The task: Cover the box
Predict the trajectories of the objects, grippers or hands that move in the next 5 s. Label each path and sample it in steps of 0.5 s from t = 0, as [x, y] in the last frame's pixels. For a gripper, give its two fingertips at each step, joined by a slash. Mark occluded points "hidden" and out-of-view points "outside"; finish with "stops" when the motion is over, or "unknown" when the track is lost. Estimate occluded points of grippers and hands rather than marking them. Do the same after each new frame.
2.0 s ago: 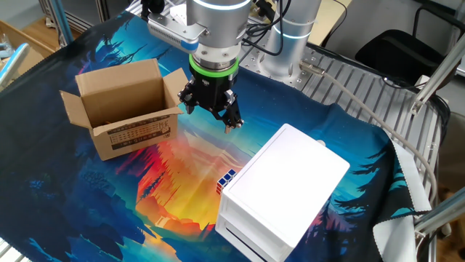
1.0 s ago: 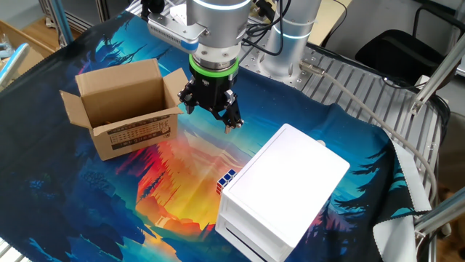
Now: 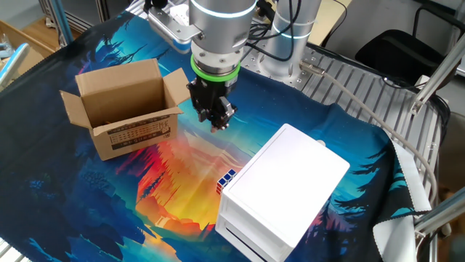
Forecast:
gripper: [215, 129]/[203, 117] [209, 123]/[209, 123] [209, 120]/[209, 120] [205, 116]/[205, 116] [202, 113]/[197, 109] stops

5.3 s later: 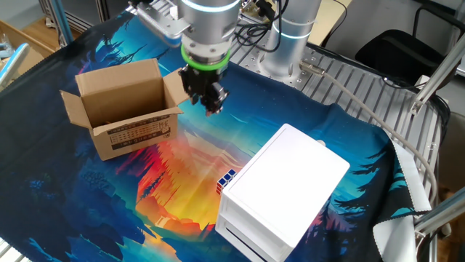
gripper: [211, 107]/[199, 99] [214, 99]/[201, 91] [207, 92]/[193, 86] [199, 88]/[185, 83] [197, 87]/[183, 81] [195, 88]/[181, 82] [188, 86]/[174, 80] [174, 92]/[160, 85] [158, 102]/[144, 95] [158, 108]/[144, 101] [157, 109]/[143, 102]

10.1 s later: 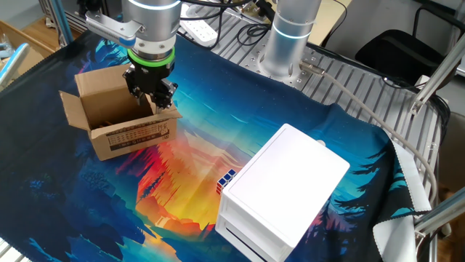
gripper: [158, 109]/[144, 103] [158, 109]/[144, 103] [158, 109]/[144, 103] [158, 110]/[144, 103] [158, 109]/[144, 102] [158, 107]/[144, 100] [157, 105]/[144, 97] [156, 100]/[144, 92] [157, 106]/[145, 99] [157, 115]/[144, 108] [156, 97]/[143, 90]

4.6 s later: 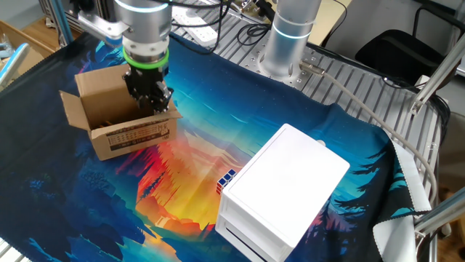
gripper: [156, 112]/[144, 105] [156, 94]/[143, 87] [150, 93]/[137, 85] [147, 92]/[134, 84] [147, 93]/[135, 84] [145, 94]/[134, 85] [145, 94]/[134, 84] [136, 100]/[125, 91] [124, 109]/[103, 97] [103, 116]/[80, 106] [81, 122]/[56, 114]

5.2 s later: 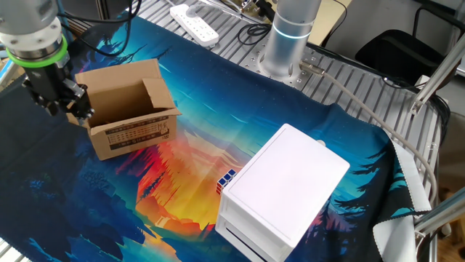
gripper: [83, 122]/[58, 115] [83, 125]/[59, 117] [89, 127]/[70, 120] [102, 118]/[85, 111] [119, 115]/[98, 106] [123, 129]/[103, 119] [125, 134]/[106, 124] [127, 134]/[108, 124] [125, 135]/[107, 124] [130, 124]/[112, 110] [121, 138]/[103, 122]

